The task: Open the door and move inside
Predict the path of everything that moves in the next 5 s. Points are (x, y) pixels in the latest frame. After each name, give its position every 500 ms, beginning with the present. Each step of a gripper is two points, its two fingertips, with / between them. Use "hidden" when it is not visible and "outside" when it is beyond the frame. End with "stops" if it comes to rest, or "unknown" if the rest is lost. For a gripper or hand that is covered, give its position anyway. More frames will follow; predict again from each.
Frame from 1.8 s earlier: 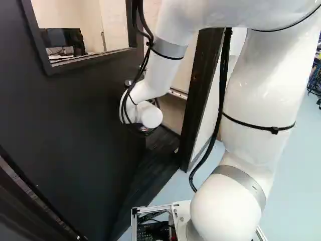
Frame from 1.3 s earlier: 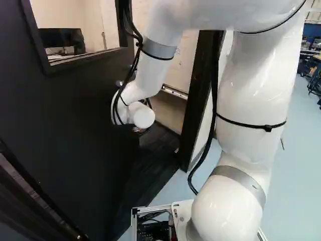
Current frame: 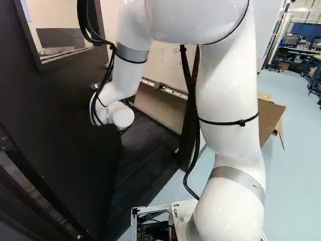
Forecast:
dark door with window: (62, 108) (58, 109) (54, 110) (50, 111) (48, 113) (45, 114) (41, 117) (38, 122) (35, 128) (31, 136) (29, 139)
robot's right gripper: (98, 102)/(120, 98) (90, 103)/(113, 98) (82, 104)/(105, 99) (75, 106)/(99, 99) (70, 108)/(94, 99) (62, 111)/(86, 99) (56, 113)/(80, 100) (50, 115)/(74, 100) (44, 117)/(68, 101) (37, 121)/(60, 103) (30, 125)/(52, 105)

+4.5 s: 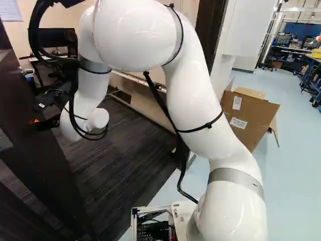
dark door with window: (31, 136) (29, 139) (28, 142) stops
robot's right gripper: (37, 121)/(60, 103) (30, 125)/(52, 105) (31, 123)/(54, 104) (46, 117)/(69, 101) (56, 115)/(78, 100) (65, 111)/(86, 97) (85, 105)/(105, 94) (111, 100)/(131, 92) (138, 101)/(158, 96) (155, 105)/(176, 102) (164, 108)/(185, 107)

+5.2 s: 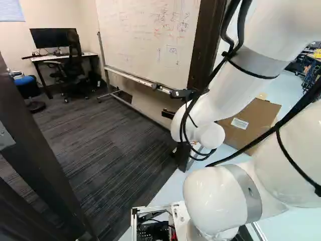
dark door with window: (28, 144) (29, 142) (31, 139) (54, 119) (68, 108) (75, 106) (83, 103) (79, 105) (74, 106) (64, 112) (59, 121)

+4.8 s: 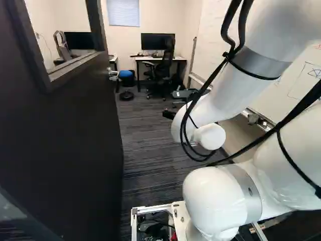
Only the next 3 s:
dark door with window: (60, 119) (57, 123) (56, 124) (54, 126) (48, 134) (41, 159) (34, 183)

